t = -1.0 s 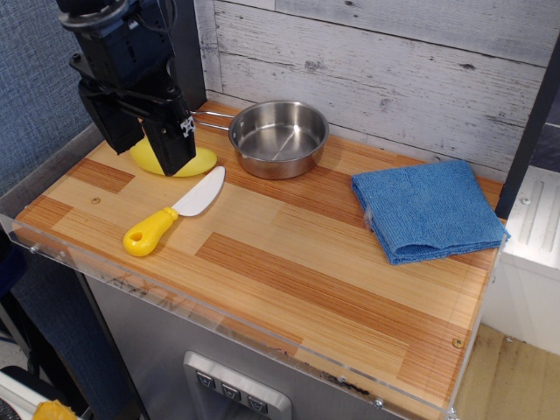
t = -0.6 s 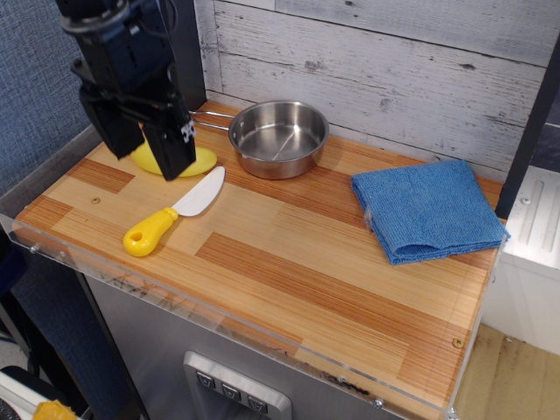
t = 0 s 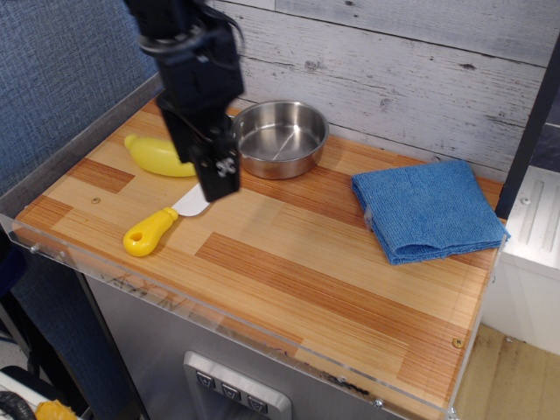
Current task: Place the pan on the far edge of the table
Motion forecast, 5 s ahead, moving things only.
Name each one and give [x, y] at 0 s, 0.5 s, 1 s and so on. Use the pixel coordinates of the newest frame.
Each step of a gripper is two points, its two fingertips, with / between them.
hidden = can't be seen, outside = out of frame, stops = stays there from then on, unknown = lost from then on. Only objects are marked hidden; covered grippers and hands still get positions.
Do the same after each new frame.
small steel pan with wire handle: [275, 139] [275, 139] [275, 139] [275, 139] [275, 139] [273, 141] [267, 144] [249, 114] [243, 106] [267, 165] [283, 226]
black robot gripper: [188, 158]/[220, 196] [233, 158]/[260, 198] [254, 121]/[280, 157] [267, 135]/[289, 174] [281, 157]/[298, 186] [285, 174]/[292, 185] [282, 171]/[289, 184] [269, 142]/[276, 153] [265, 142]/[273, 154] [283, 211]/[291, 226] [301, 280]/[309, 295]

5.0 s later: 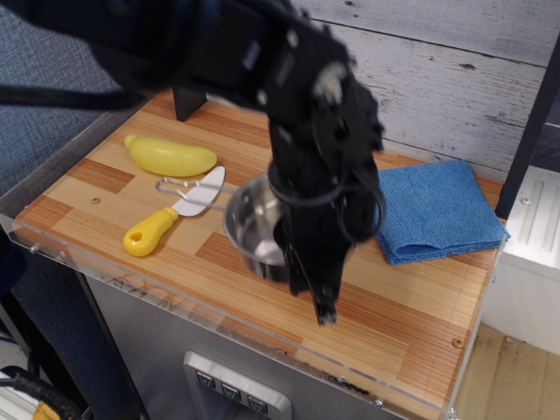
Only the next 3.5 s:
small steel pan with wire handle: [283, 226] [298, 266] [300, 275] stops
black robot gripper: [301, 280]/[309, 295] [309, 319]/[316, 334] [309, 330]/[316, 345] [305, 300]/[322, 347] [297, 278]/[324, 346] [271, 215]/[304, 280] [247, 163]/[287, 224] [238, 155]/[283, 215]

